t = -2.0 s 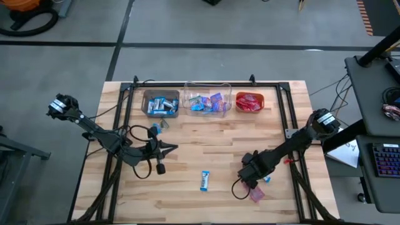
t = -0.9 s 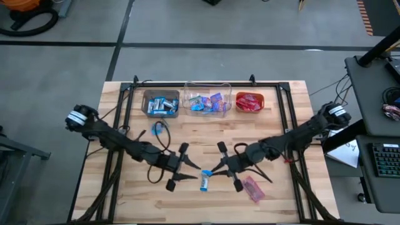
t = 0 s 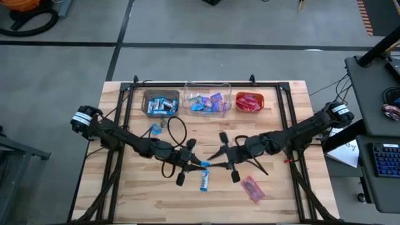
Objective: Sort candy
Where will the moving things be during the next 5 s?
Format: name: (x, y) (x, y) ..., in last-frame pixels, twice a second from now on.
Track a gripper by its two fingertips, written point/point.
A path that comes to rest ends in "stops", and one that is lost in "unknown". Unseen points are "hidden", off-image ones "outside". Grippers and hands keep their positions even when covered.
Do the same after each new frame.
blue wrapped candy bar: (205, 164) (183, 125) (172, 112) (164, 103) (161, 103) stops
blue and green candy packet: (160, 127) hidden hidden (160, 127) (160, 127) hidden hidden hidden hidden hidden (171, 142)
robot's left gripper: (207, 169)/(207, 169) (182, 128)/(182, 129) (155, 100)/(155, 100) (154, 96)/(155, 99) (156, 110)/(159, 115) (164, 135)/(166, 140) (164, 132)/(167, 137) (162, 127)/(165, 131) (162, 127)/(164, 130) (165, 133)/(165, 133) (173, 151)/(173, 151)
robot's right gripper: (208, 166)/(207, 162) (214, 147)/(216, 138) (211, 151)/(213, 142) stops

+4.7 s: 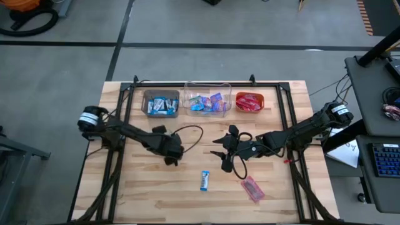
blue and green candy packet: hidden (171, 142) (172, 143) (172, 144) (174, 146) (190, 133) (191, 112) (191, 91) (193, 95) (195, 100) (195, 101)
robot's left gripper: (169, 142)/(169, 142) (173, 151)/(173, 151) (174, 147)/(174, 153) (171, 143)/(172, 150) (174, 147)/(174, 148) (191, 137)/(191, 137) (195, 105)/(195, 105) (192, 93)/(192, 93) (196, 90)/(196, 91) (193, 101)/(194, 106) (183, 136)/(183, 141)
robot's right gripper: (211, 151)/(213, 142) (211, 151)/(213, 142) (211, 152)/(213, 144) (211, 152)/(213, 144) (211, 152)/(213, 144) (212, 153)/(213, 144) (213, 160)/(214, 151) (213, 160)/(214, 151) (213, 160)/(214, 151) (213, 160)/(214, 151) (221, 178)/(223, 172)

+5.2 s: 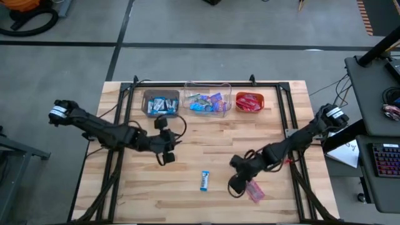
pink candy packet: (252, 189) (252, 189) (252, 189) hidden hidden hidden hidden (249, 104) stops
robot's left gripper: (181, 136)/(182, 140) (180, 135)/(181, 139) (181, 136)/(182, 140) (184, 136)/(185, 141) (189, 145)/(190, 149) (188, 156)/(189, 161) (186, 158)/(187, 162) (186, 157)/(187, 162) (186, 157)/(187, 162) (186, 160)/(187, 165) (185, 169)/(186, 173)
robot's right gripper: (230, 187)/(233, 182) (250, 194)/(255, 188) (250, 195)/(254, 190) (249, 190)/(249, 190) (230, 152)/(231, 151) (235, 107)/(235, 107) (249, 93)/(249, 93) (249, 93)/(249, 91) (248, 94)/(249, 90) (242, 104)/(243, 103) (239, 143)/(239, 141)

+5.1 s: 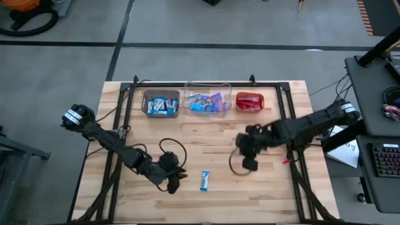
blue and white candy bar: (204, 181) (204, 181) (204, 181) (204, 181) (203, 178) (197, 167) (191, 156) (184, 144) (174, 127) (164, 111) (161, 104)
robot's left gripper: (186, 171)/(187, 175) (192, 181)/(195, 184) (198, 182)/(203, 188) (202, 178)/(208, 184) (203, 178)/(206, 182) (204, 180)/(205, 181) (200, 176)/(200, 177) (181, 141)/(181, 141) (168, 109)/(168, 109) (164, 100)/(165, 100) (168, 104)/(170, 107)
robot's right gripper: (240, 151)/(240, 150) (249, 171)/(249, 169) (252, 175)/(252, 173) (254, 176)/(253, 175) (254, 176)/(253, 175) (252, 175)/(252, 174) (252, 175)/(252, 174) (248, 172)/(248, 170) (238, 170)/(238, 168) (236, 171)/(236, 169) (233, 171)/(232, 170)

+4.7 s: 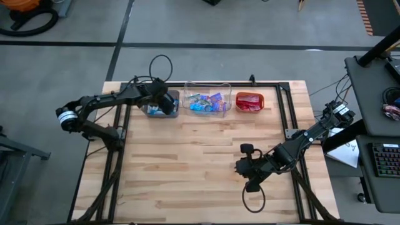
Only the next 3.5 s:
robot's left gripper: (163, 100)/(165, 101) (174, 124)/(174, 127) (157, 128)/(157, 131) (158, 134)/(157, 137) stops
robot's right gripper: (236, 171)/(236, 169) (230, 167)/(230, 165) (234, 138)/(234, 136) (247, 136)/(247, 134) (252, 134)/(252, 133) stops

